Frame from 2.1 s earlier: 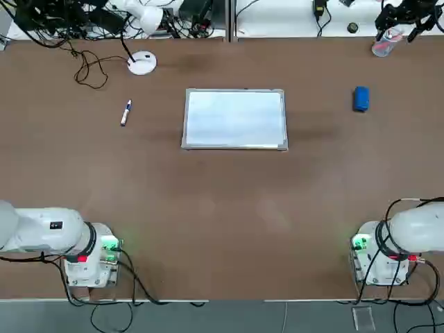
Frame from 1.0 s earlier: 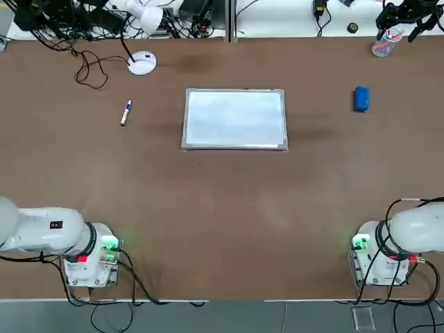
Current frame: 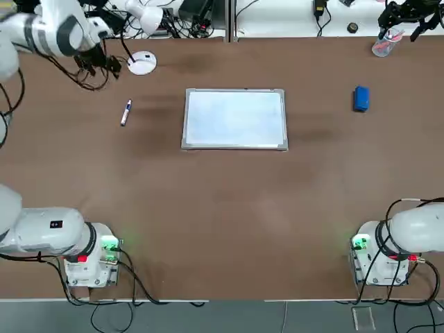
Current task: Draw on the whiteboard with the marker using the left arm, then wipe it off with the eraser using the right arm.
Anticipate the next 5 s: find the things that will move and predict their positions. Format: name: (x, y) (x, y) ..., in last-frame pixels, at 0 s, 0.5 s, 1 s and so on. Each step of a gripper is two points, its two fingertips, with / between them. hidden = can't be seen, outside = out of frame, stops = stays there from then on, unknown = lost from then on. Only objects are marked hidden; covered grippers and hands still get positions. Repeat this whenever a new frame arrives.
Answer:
white marker with blue end: (126, 113) (126, 113) (126, 113) (126, 113) (126, 113) (127, 113) (133, 107) (159, 94) (199, 89) (226, 93) (249, 99)
left gripper: (93, 75)/(117, 77) (103, 93)/(125, 95) (110, 105)/(129, 106) (115, 113)/(131, 114) (121, 115)/(129, 116) (123, 114)/(129, 115) (130, 108)/(136, 109) (157, 95)/(162, 93) (197, 91)/(202, 87) (224, 95)/(229, 90) (248, 102)/(252, 96)

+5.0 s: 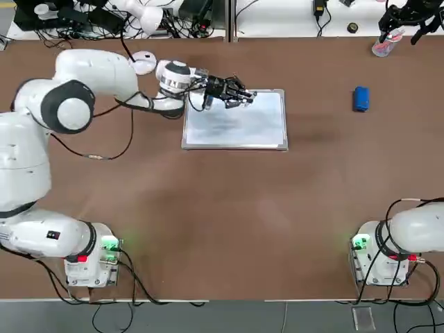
white marker with blue end: (249, 99) (251, 104) (253, 110) (255, 114) (254, 114) (252, 111) (250, 109) (248, 111) (247, 112) (243, 110) (241, 107)
left gripper: (248, 102)/(252, 96) (250, 107)/(254, 101) (252, 112)/(256, 107) (253, 115)/(257, 111) (252, 115)/(256, 110) (250, 113)/(254, 108) (248, 111)/(252, 106) (248, 112)/(251, 108) (246, 114)/(250, 109) (242, 110)/(246, 105) (241, 108)/(244, 103)

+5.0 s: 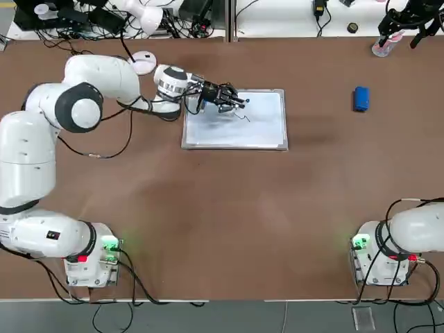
white marker with blue end: (241, 107) (231, 97) (207, 89) (175, 80) (141, 71) (119, 75) (117, 85) (121, 98) (124, 107) (126, 116) (125, 116)
left gripper: (241, 108)/(244, 103) (230, 99)/(233, 94) (204, 90)/(209, 87) (172, 81)/(178, 79) (138, 71)/(144, 71) (116, 75)/(122, 75) (114, 85)/(120, 86) (118, 98)/(124, 100) (121, 107)/(127, 109) (123, 117)/(129, 118) (121, 117)/(129, 118)
right gripper: (380, 46)/(412, 47) (381, 47)/(413, 48) (383, 47)/(414, 48) (382, 49)/(412, 51) (377, 54)/(405, 56) (384, 55)/(410, 55) (375, 61)/(400, 59) (367, 69)/(390, 68) (364, 78)/(386, 77) (361, 87)/(382, 87) (358, 93)/(379, 92)

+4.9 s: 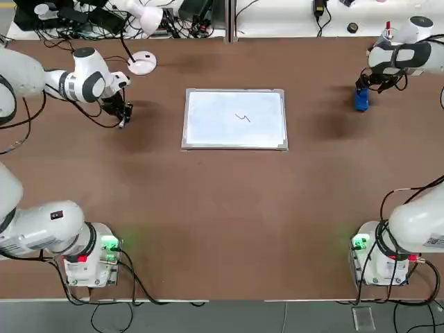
blue eraser: (361, 99) (361, 99) (361, 99) (361, 99) (361, 99) (363, 99) (357, 95) (346, 89) (335, 82) (302, 80) (278, 84)
left gripper: (122, 117)/(128, 118) (117, 117)/(132, 119) (112, 110)/(132, 113) (90, 75)/(115, 78) (75, 53)/(102, 53) (60, 42)/(87, 41) (53, 38)/(81, 38) (51, 39)/(81, 39) (50, 39)/(82, 41) (49, 40)/(80, 41) (46, 38)/(78, 38)
right gripper: (358, 92)/(379, 92) (357, 94)/(379, 94) (357, 94)/(377, 94) (355, 96)/(376, 96) (353, 97)/(374, 97) (355, 98)/(372, 97) (349, 93)/(364, 93) (338, 86)/(353, 86) (327, 79)/(342, 78) (295, 77)/(311, 77) (271, 80)/(287, 81)

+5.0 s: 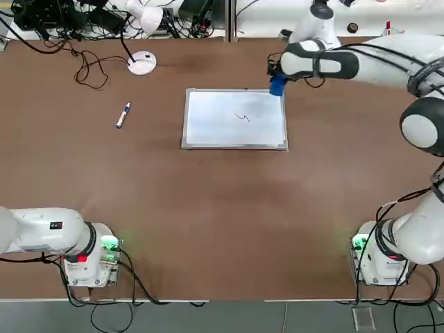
blue eraser: (278, 84) (262, 96) (258, 109) (255, 116) (253, 119) (246, 120) (234, 122) (232, 121) (234, 117) (244, 109) (259, 99)
right gripper: (271, 80)/(287, 81) (255, 92)/(271, 94) (251, 105)/(266, 106) (247, 112)/(263, 113) (245, 114)/(261, 115) (238, 115)/(254, 117) (228, 117)/(243, 119) (225, 116)/(241, 118) (227, 112)/(243, 115) (237, 103)/(252, 106) (251, 93)/(267, 96)

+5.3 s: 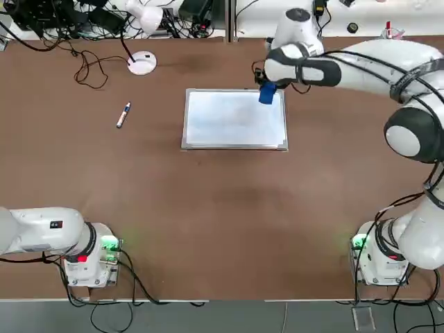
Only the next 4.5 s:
blue eraser: (268, 92) (264, 106) (259, 110) (247, 114) (239, 117) (232, 120) (250, 107) (273, 89) (301, 79) (332, 78)
right gripper: (260, 87)/(276, 89) (256, 101)/(271, 103) (252, 105)/(267, 107) (240, 109)/(255, 112) (232, 112)/(247, 115) (225, 115)/(240, 118) (243, 103)/(258, 104) (266, 84)/(281, 86) (293, 77)/(308, 75) (323, 77)/(338, 72)

